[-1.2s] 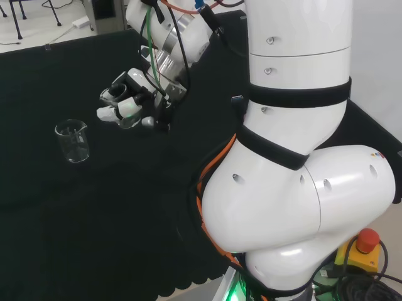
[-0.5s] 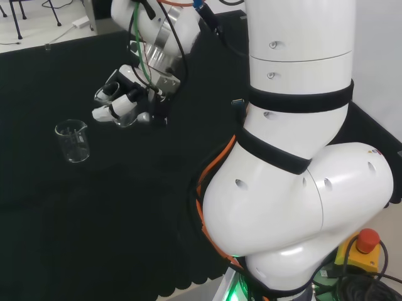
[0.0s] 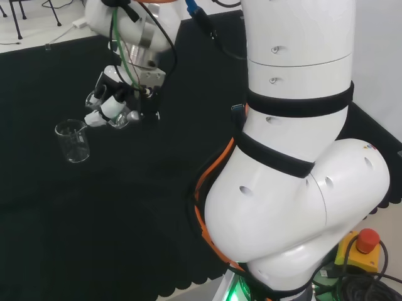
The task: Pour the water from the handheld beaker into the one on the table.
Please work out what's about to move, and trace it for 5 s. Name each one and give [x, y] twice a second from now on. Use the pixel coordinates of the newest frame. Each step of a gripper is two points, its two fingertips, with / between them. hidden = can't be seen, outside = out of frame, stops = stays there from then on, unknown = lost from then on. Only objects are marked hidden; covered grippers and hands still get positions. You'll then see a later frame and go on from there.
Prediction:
clear glass beaker: [108, 107] [99, 108] [90, 106] stops
robot gripper: [88, 120]/[93, 98] [80, 124]/[84, 102] [75, 125]/[79, 102] [77, 129]/[79, 104] [80, 130]/[81, 105] [82, 130]/[82, 105] stops

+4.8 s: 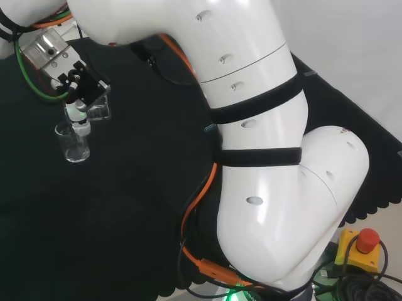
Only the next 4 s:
clear glass beaker: [87, 108] [89, 107] [90, 108] [86, 106] [85, 106] [80, 106] [83, 106] [87, 104] [90, 102]
robot gripper: [83, 133]/[82, 106] [85, 132]/[84, 105] [87, 133]/[85, 106] [83, 130]/[82, 104] [81, 131]/[80, 104] [76, 131]/[76, 104] [78, 130]/[78, 104] [77, 127]/[79, 101] [77, 123]/[80, 98]

